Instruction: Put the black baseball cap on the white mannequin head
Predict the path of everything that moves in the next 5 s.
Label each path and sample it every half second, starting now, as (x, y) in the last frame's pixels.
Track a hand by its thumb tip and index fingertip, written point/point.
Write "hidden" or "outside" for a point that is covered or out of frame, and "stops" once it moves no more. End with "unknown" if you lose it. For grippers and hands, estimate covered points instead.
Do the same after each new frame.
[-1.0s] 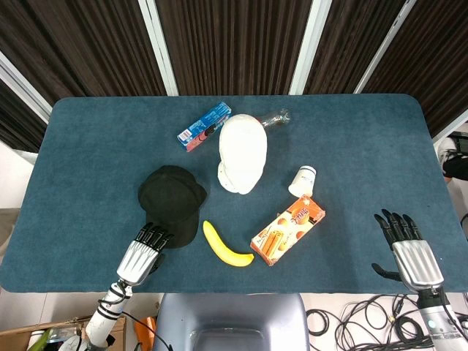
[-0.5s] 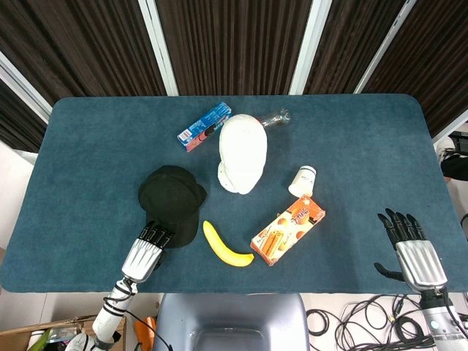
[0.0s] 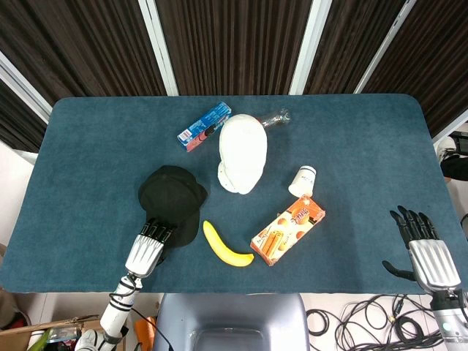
black baseball cap: (173, 205) (173, 200) (169, 191) (162, 182) (157, 168) (147, 151) (162, 116) (199, 95) (236, 93) (249, 93) (248, 96)
left hand: (167, 246)/(176, 227) (168, 238)/(173, 226) (164, 226)/(167, 217) (150, 215)/(152, 206) (133, 198)/(132, 192) (113, 176)/(110, 167) (117, 140)/(110, 127) (151, 112)/(146, 99) (199, 106)/(195, 93) (219, 102)/(218, 88) (219, 109)/(219, 95)
right hand: (382, 262)/(390, 211) (384, 261)/(393, 210) (385, 260)/(393, 209) (385, 260)/(394, 209) (385, 261)/(393, 210) (385, 260)/(393, 210) (388, 260)/(397, 209) (390, 259)/(400, 207) (390, 258)/(400, 206) (388, 262)/(395, 209) (385, 264)/(391, 212)

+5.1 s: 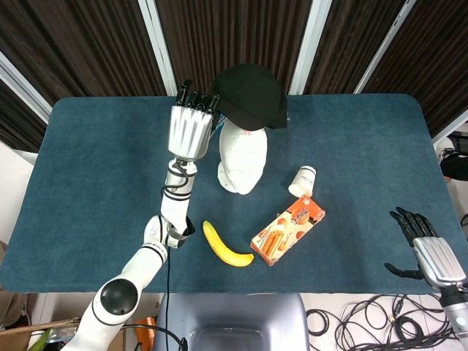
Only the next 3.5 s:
black baseball cap: (248, 97) (240, 113) (235, 124) (234, 136) (237, 141) (242, 147) stops
left hand: (219, 110)/(219, 97) (213, 137)/(214, 125) (209, 156)/(211, 145) (210, 175)/(213, 165) (213, 183)/(217, 174) (215, 185)/(222, 174) (217, 184)/(229, 167) (216, 191)/(226, 175)

